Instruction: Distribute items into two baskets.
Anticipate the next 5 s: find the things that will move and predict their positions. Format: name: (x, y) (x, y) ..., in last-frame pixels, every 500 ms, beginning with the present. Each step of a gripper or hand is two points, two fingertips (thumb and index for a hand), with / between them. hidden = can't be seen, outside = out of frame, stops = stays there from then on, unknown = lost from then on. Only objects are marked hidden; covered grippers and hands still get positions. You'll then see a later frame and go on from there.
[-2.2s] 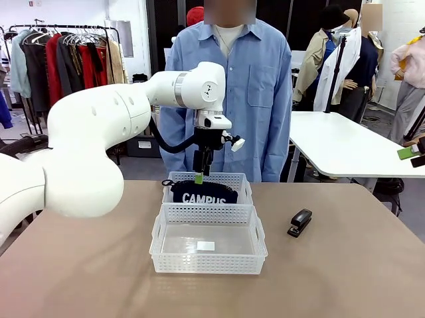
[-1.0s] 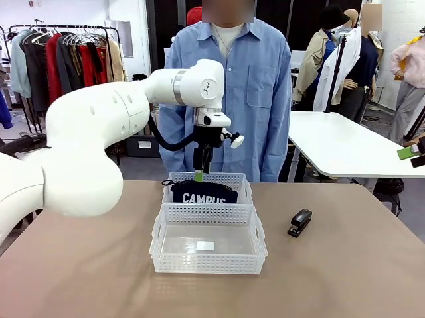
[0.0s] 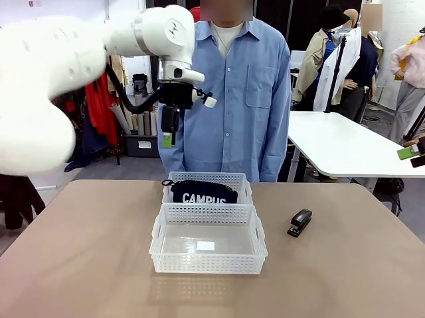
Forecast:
hand on the right: outside outside outside outside outside outside (261, 176)/(269, 185) (268, 162)/(280, 173) (270, 169)/(287, 181) (272, 176)/(294, 189) (272, 178)/(293, 191)
robot's left gripper: (170, 148)/(176, 145) (132, 160)/(137, 155) (87, 189)/(81, 178) (82, 158)/(69, 152) (77, 141)/(63, 138) (59, 154)/(47, 150) (59, 159)/(47, 156) stops

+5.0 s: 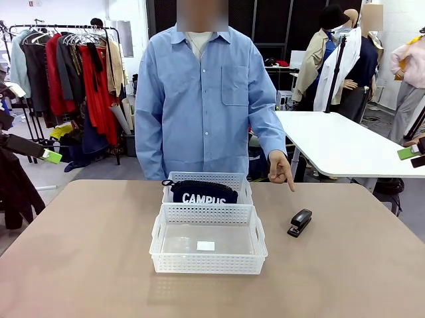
robot's right gripper: (413, 165)/(400, 156) (390, 168)/(378, 156) (358, 170)/(340, 153) (343, 181)/(318, 165) (338, 187)/(310, 172) (338, 193)/(308, 180) (331, 196)/(302, 184) (324, 203)/(296, 190) (321, 212)/(293, 199) (322, 221)/(294, 208) (320, 225)/(293, 212)

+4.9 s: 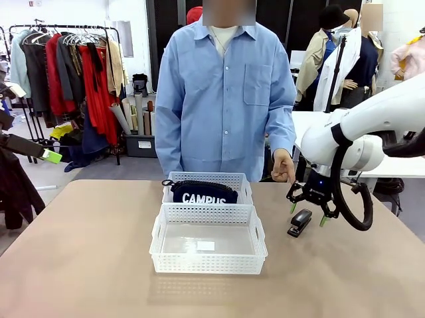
black stapler: (300, 223) (300, 223) (300, 223) (300, 223) (300, 223) (302, 223) (305, 222) (308, 221) (320, 204) (334, 181) (342, 167)
hand on the right: (274, 175)/(294, 189) (274, 175)/(294, 189) (274, 175)/(295, 189) (273, 174)/(294, 189) (273, 174)/(294, 189) (270, 177)/(287, 190) (264, 182)/(276, 192) (259, 186)/(266, 194) outside outside outside
robot's right gripper: (321, 224)/(294, 211) (318, 229)/(291, 216) (318, 231)/(291, 218) (318, 232)/(291, 219) (318, 232)/(291, 219) (311, 232)/(294, 224) (308, 231)/(297, 226) (311, 230)/(300, 226) (328, 207)/(317, 207) (350, 185)/(339, 186) (352, 171)/(341, 172)

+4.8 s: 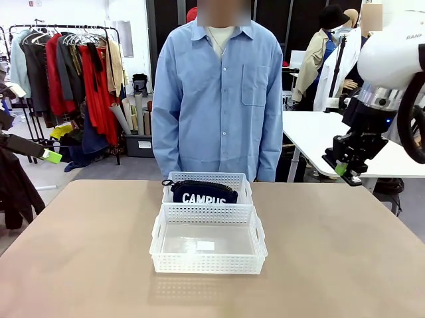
black stapler: (343, 168) (342, 167) (342, 166) (342, 166) (342, 166) (342, 166) (337, 167) (314, 173) (288, 184) (264, 192) (241, 200)
hand on the left: outside (194, 174)/(191, 180) (209, 156)/(206, 163) (224, 150)/(219, 161) (210, 172)/(205, 190) (205, 172)/(200, 190) (203, 172)/(199, 190) (204, 173)/(199, 191) (203, 176)/(198, 195) stops
robot's right gripper: (352, 173)/(340, 174) (351, 171)/(341, 171) (352, 171)/(341, 172) (352, 171)/(341, 172) (352, 171)/(341, 172) (352, 171)/(341, 172) (350, 172)/(339, 173) (324, 178)/(314, 180) (294, 189)/(286, 194) (267, 192)/(260, 199) (242, 199)/(237, 206)

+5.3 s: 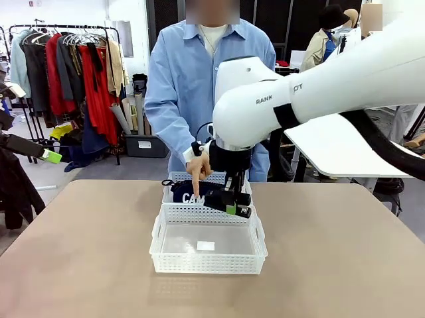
black stapler: (228, 204) (224, 213) (221, 222) (220, 230) (219, 236) (218, 241) stops
hand on the left: (203, 178)/(197, 197) (203, 179)/(197, 198) (202, 180)/(197, 198) (200, 178)/(194, 196) (189, 173)/(184, 183) (181, 168)/(175, 172) outside outside outside outside outside
robot's right gripper: (235, 204)/(230, 212) (228, 212)/(224, 220) (226, 223)/(224, 232) (225, 231)/(224, 240) (225, 236)/(224, 245) (223, 235)/(223, 247) (226, 219)/(225, 240) (231, 205)/(227, 227) (231, 207)/(227, 228) (231, 207)/(227, 228) (247, 193)/(240, 212)

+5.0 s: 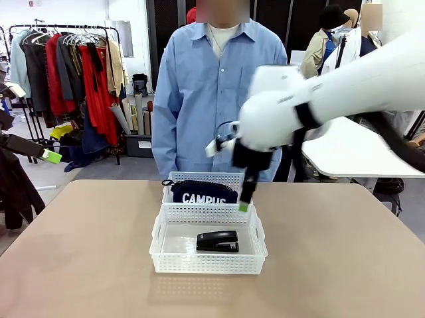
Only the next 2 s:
robot's right gripper: (247, 193)/(240, 212) (318, 180)/(309, 193) (365, 162)/(357, 171) (374, 155)/(367, 160) (376, 152)/(369, 158)

